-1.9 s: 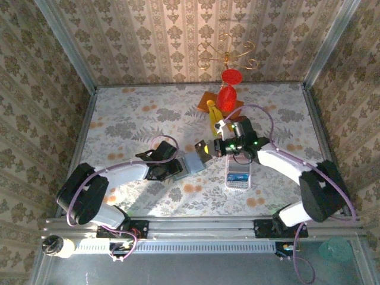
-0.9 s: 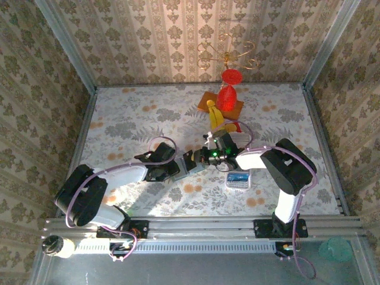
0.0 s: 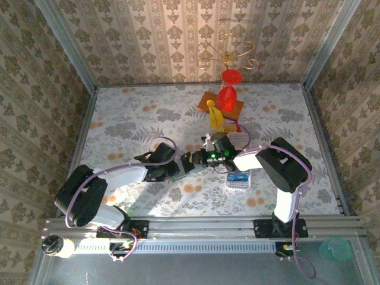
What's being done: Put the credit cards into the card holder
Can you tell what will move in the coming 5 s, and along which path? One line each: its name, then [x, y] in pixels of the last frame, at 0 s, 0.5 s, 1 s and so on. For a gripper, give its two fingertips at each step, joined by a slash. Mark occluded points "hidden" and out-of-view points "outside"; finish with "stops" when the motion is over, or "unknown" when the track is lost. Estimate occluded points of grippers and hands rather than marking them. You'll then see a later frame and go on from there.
black credit card: [188, 162] [187, 165] [186, 165] [185, 164] [185, 164] [185, 165] [185, 166] [183, 167] stops
robot's right gripper: [191, 161]/[191, 161] [190, 164]/[190, 164] [189, 163]/[189, 163] [188, 162]/[188, 162] [185, 164]/[189, 165] [185, 162]/[194, 163] [190, 163]/[192, 163] [188, 166]/[188, 166] [187, 168]/[188, 168] stops

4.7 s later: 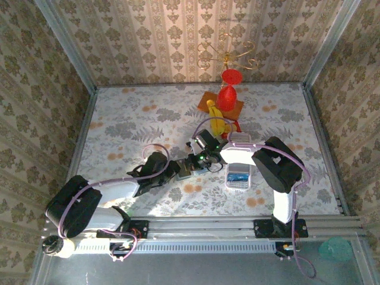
black credit card: [183, 169] [181, 169] [179, 169] [176, 172] [173, 174] [173, 175] [173, 175] [173, 175] [172, 176] hidden hidden
green card holder: [191, 167] [189, 168] [187, 168] [183, 171] [180, 174] [180, 174] [180, 174] [180, 174] [179, 174] [181, 174] [184, 173]
robot's left gripper: [174, 170]/[179, 166] [177, 168]/[181, 166] [178, 167]/[179, 167] [168, 173]/[168, 172] [167, 173]/[167, 173] [167, 173]/[167, 173] [167, 174]/[167, 174] [166, 175]/[166, 175] [166, 175]/[166, 175] [166, 174]/[166, 174] [169, 172]/[169, 172]
robot's right gripper: [186, 169]/[187, 169] [187, 168]/[187, 168] [187, 164]/[188, 164] [194, 161]/[202, 159] [187, 168]/[197, 164] [193, 165]/[199, 163] [199, 162]/[205, 160] [203, 164]/[207, 163] [202, 162]/[204, 162] [199, 163]/[201, 162] [199, 164]/[199, 164]

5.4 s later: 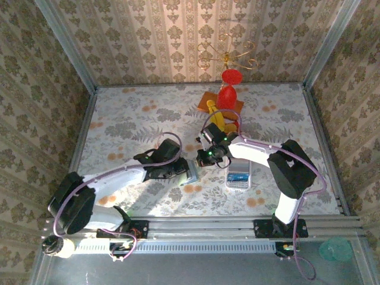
robot's left gripper: [182, 169]/[186, 167] [192, 169]/[195, 166] [179, 175]/[180, 174] [182, 174]/[182, 174] [186, 173]/[186, 173] [185, 174]/[185, 174] [185, 174]/[186, 174] [185, 175]/[186, 175] [184, 174]/[184, 174] [179, 174]/[179, 174] [175, 170]/[175, 170]
robot's right gripper: [200, 164]/[200, 164] [202, 164]/[202, 164] [202, 163]/[202, 163] [199, 163]/[199, 163] [196, 165]/[196, 165] [194, 166]/[194, 166] [192, 167]/[192, 167] stops

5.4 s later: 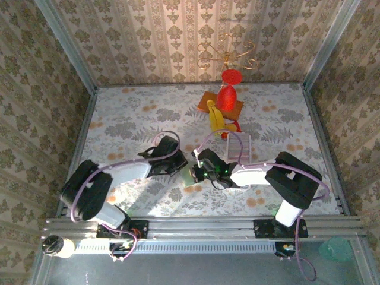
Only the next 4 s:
robot's left gripper: [186, 163]/[186, 163] [188, 162]/[188, 162] [187, 164]/[187, 164] [151, 146]/[157, 139] [128, 136]/[143, 123] [102, 148]/[123, 139] [102, 149]/[122, 143] [114, 145]/[134, 143] [112, 135]/[132, 133]
robot's right gripper: [193, 171]/[193, 171] [192, 172]/[192, 172] [192, 176]/[192, 176] [187, 178]/[198, 175] [206, 145]/[224, 140] [268, 129]/[291, 133] [259, 139]/[280, 141] [252, 134]/[271, 134] [252, 133]/[272, 132]

